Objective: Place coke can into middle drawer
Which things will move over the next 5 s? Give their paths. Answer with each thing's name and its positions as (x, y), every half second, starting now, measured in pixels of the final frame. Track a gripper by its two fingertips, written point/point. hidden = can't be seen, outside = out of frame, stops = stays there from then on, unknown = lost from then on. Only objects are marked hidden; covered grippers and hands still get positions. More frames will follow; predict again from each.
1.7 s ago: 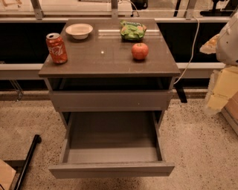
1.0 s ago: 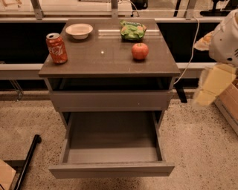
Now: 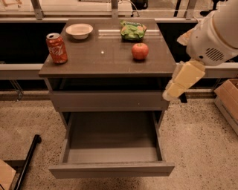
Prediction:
robot gripper: (167, 98)/(178, 40) (141, 92)/(158, 43) (121, 84)/(140, 42) (104, 74)/(123, 39) (93, 66)/(111, 34) (86, 62)/(104, 30) (75, 61)/(95, 31) (62, 59)/(82, 33) (50, 59)/(70, 35) (42, 58)/(61, 36) (43, 54)/(57, 38)

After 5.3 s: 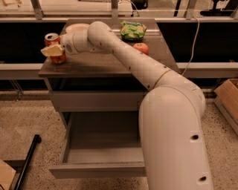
red Coca-Cola can: (55, 49) (62, 50) (75, 54) (87, 70) (95, 84) (99, 96) (99, 107) (99, 113) (99, 116) (102, 123) (107, 128)
robot gripper: (43, 52)/(55, 39) (52, 52)/(62, 40) (64, 56)/(75, 42) (75, 74)/(86, 57) (85, 89)/(94, 71) (90, 101)/(98, 84) (91, 111)/(99, 96) (92, 115)/(99, 102) (91, 118)/(99, 105) (95, 125)/(102, 112) (100, 131)/(106, 118)

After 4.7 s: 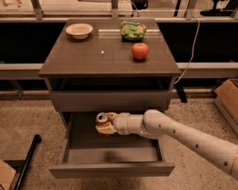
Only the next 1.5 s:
red Coca-Cola can: (103, 125) (108, 130) (113, 135) (112, 138)
robot gripper: (97, 127)/(103, 115) (102, 132)/(108, 120) (107, 137)/(112, 126) (106, 141)/(111, 129)

